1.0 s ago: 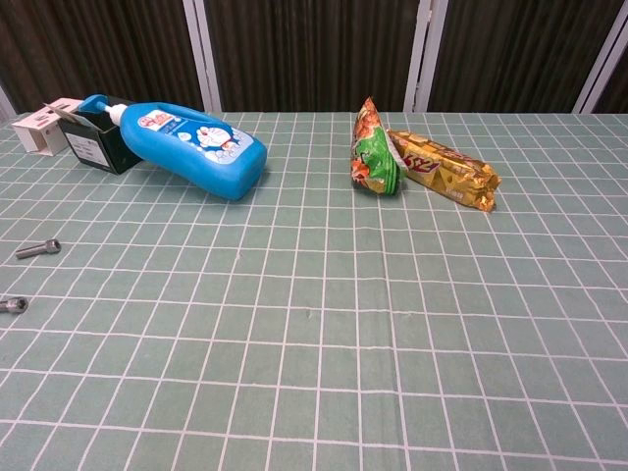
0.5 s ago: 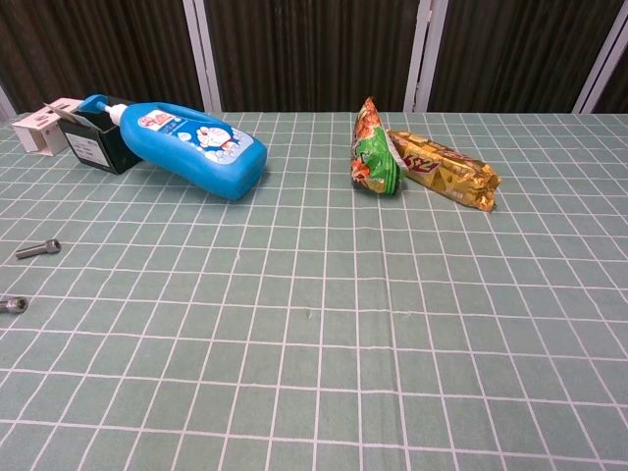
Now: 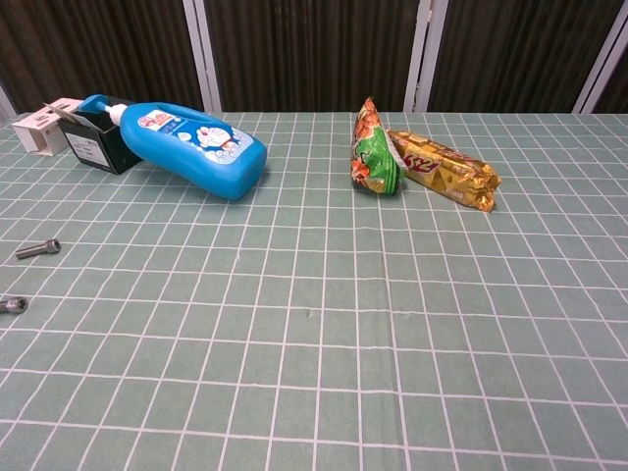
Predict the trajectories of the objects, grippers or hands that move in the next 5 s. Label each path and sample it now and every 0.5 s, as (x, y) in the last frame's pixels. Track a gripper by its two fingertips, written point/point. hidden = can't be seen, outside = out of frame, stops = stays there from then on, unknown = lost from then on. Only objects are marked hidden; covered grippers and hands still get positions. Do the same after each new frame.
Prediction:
silver socket head bolt: (7, 306) (7, 306) (7, 306) (9, 305) (17, 295) (28, 291) (38, 292) (45, 292) (52, 293) stops
black two-finger gripper: outside outside outside outside (0, 279)/(0, 290) (9, 279)/(8, 290) (20, 279)/(18, 290) (29, 278)/(26, 288) (39, 269)/(31, 281) (38, 244)/(21, 264) (17, 230)/(4, 250)

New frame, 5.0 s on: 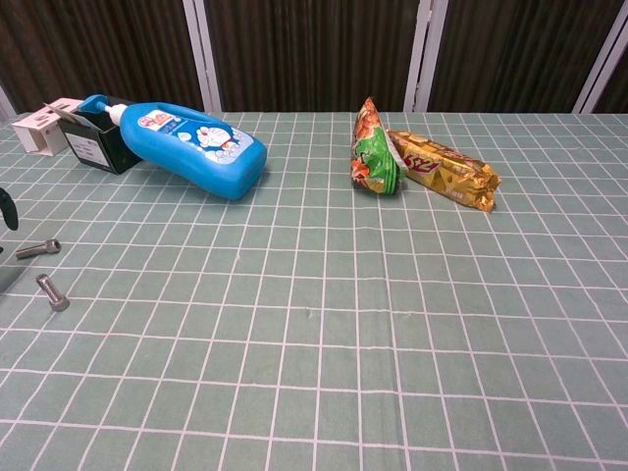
silver socket head bolt: (39, 249) (39, 249) (39, 249) (40, 249) (44, 248) (52, 242) (56, 236) (64, 238) (72, 246) (77, 246) (78, 245)
black two-finger gripper: (15, 230)/(2, 249) (25, 241)/(20, 256) (30, 241)/(25, 258) (28, 246)/(25, 261) (28, 246)/(27, 258) (33, 236)/(31, 245) (41, 224)/(39, 233) (52, 224)/(48, 233) (61, 232)/(57, 241) (70, 232)/(65, 241) (76, 207)/(60, 230)

